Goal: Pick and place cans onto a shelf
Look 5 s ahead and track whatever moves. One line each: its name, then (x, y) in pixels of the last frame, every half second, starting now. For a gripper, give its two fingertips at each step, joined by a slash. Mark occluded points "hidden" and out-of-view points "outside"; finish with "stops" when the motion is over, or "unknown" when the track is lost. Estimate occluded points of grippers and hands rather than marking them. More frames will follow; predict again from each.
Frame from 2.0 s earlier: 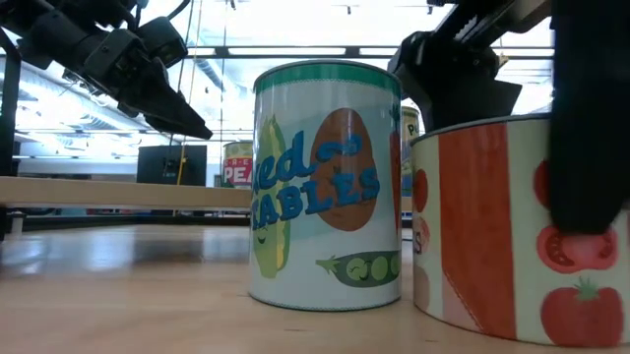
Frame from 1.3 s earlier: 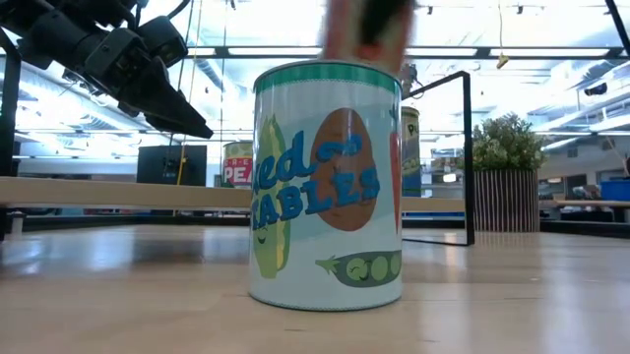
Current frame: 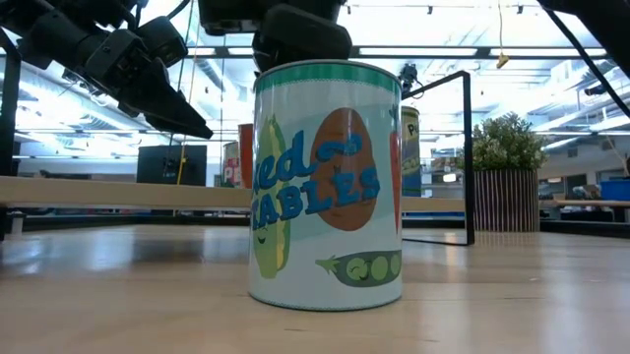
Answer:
robot's right gripper: (267, 155)/(264, 147) (270, 154)/(267, 144) (269, 94)/(264, 88) (488, 65)/(430, 94) outside/(565, 180) outside/(594, 201) outside/(530, 161) outside outside (582, 186)/(489, 197) (387, 156)/(347, 166)

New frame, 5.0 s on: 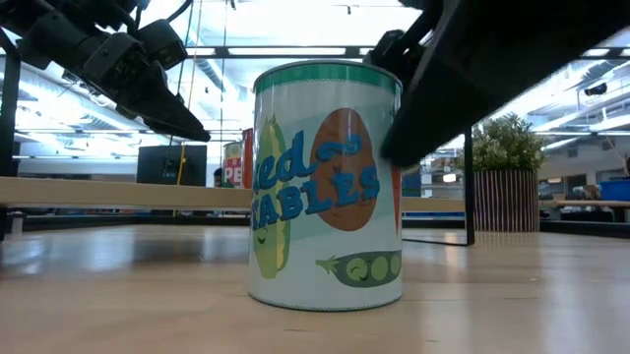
mixed vegetables can: (326, 185) (322, 183) (289, 127) (250, 81) (204, 73) (203, 98) (207, 124) (207, 130) (212, 135) stops
robot's left gripper: (211, 139)/(203, 130) (211, 139)/(203, 130) (211, 139)/(203, 130) (211, 130)/(203, 121) (199, 106)/(190, 93) (197, 106)/(188, 93) (196, 107)/(187, 94) (196, 107)/(187, 94) (196, 108)/(187, 95) (196, 108)/(187, 95) (193, 112)/(184, 99)
robot's right gripper: (387, 156)/(347, 166) (291, 152)/(286, 167) (277, 129)/(277, 145) outside/(227, 39) (152, 13)/(186, 46) (168, 71)/(189, 84) (175, 102)/(194, 111) (173, 101)/(191, 113) (175, 105)/(198, 110) (169, 94)/(195, 102) (207, 21)/(218, 46)

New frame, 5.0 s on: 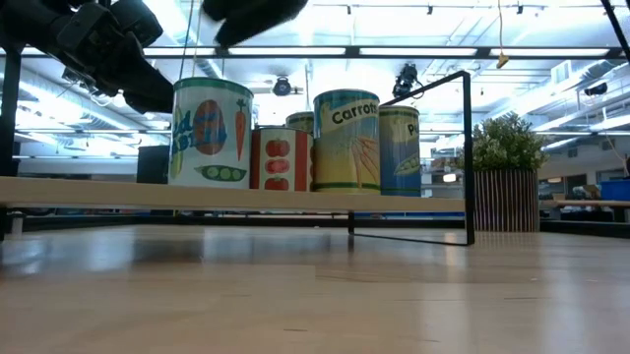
teal tuna can: hidden hidden hidden hidden hidden (618, 177) (506, 110) (365, 27) (315, 23) (313, 2) hidden
robot's left gripper: (193, 112)/(184, 99) (193, 112)/(185, 98) (193, 112)/(185, 98) (192, 113)/(184, 100) (192, 113)/(184, 100) (193, 112)/(185, 99) (195, 110)/(186, 98) (196, 108)/(187, 95) (205, 80)/(191, 67) (194, 10)/outside outside
robot's right gripper: (207, 21)/(218, 46) (528, 87)/(463, 115) outside/(625, 209) outside outside outside (552, 80)/(495, 118) outside/(338, 36) (298, 8)/(300, 47) outside/(295, 15) outside

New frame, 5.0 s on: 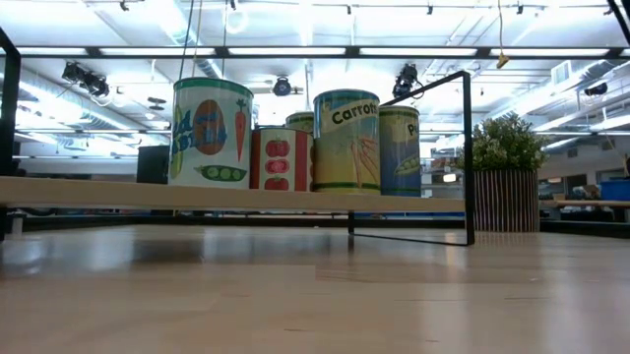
teal tuna can: hidden hidden hidden (115, 97) (126, 118) (135, 151) stops
robot's left gripper: outside outside outside outside outside outside (117, 21)/outside (146, 57)/(127, 22) (170, 69)/(170, 41) (177, 103)/(192, 77) (137, 114)/(166, 97)
robot's right gripper: outside outside (55, 11)/(86, 32) (96, 102)/(113, 104) (104, 114)/(118, 114) (101, 113)/(117, 108) (141, 23)/(154, 23) outside outside outside outside

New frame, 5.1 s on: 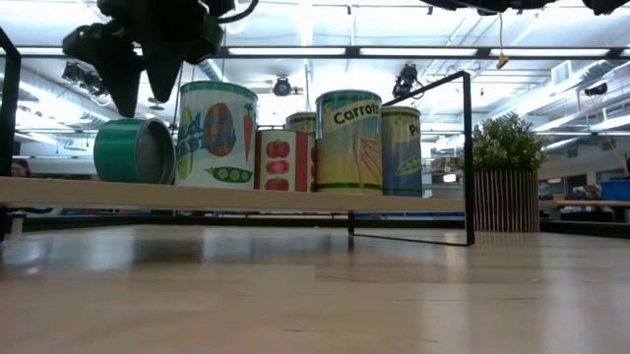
teal tuna can: (135, 151) (135, 151) (136, 151) (139, 153) (142, 153) (128, 131) (117, 115) (136, 137) (139, 132) (135, 128) (127, 139)
robot's left gripper: (129, 117)/(161, 102) (113, 124)/(153, 114) (125, 132)/(167, 121) (115, 143)/(156, 135) (126, 147)/(154, 141) (122, 118)/(145, 108) (108, 97)/(118, 77) (114, 141)/(120, 124) (118, 139)/(125, 118) (111, 127)/(123, 98) (97, 143)/(110, 109)
robot's right gripper: outside (426, 0)/(402, 4) (428, 6)/(404, 9) (429, 9)/(404, 11) (429, 9)/(404, 11) (430, 8)/(405, 11) (433, 5)/(405, 9) stops

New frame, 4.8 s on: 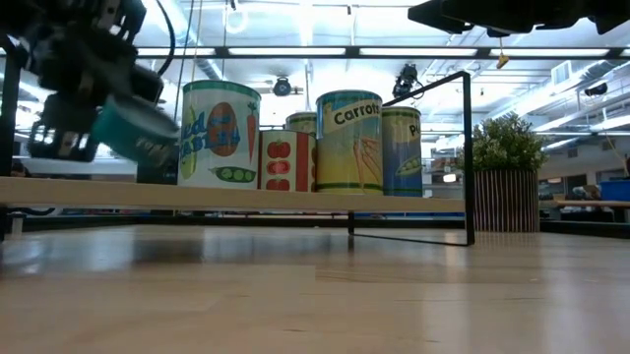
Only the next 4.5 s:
teal tuna can: (136, 131) (113, 151) (102, 161) (98, 163) (101, 165) (108, 165) (116, 166) stops
robot's left gripper: (116, 132)/(128, 99) (89, 156)/(106, 118) (63, 189)/(94, 142) (46, 189)/(86, 132) (60, 161)/(96, 105) (73, 164)/(99, 107) (94, 156)/(112, 113) (105, 172)/(122, 148) (124, 153)/(136, 129) (128, 158)/(138, 140)

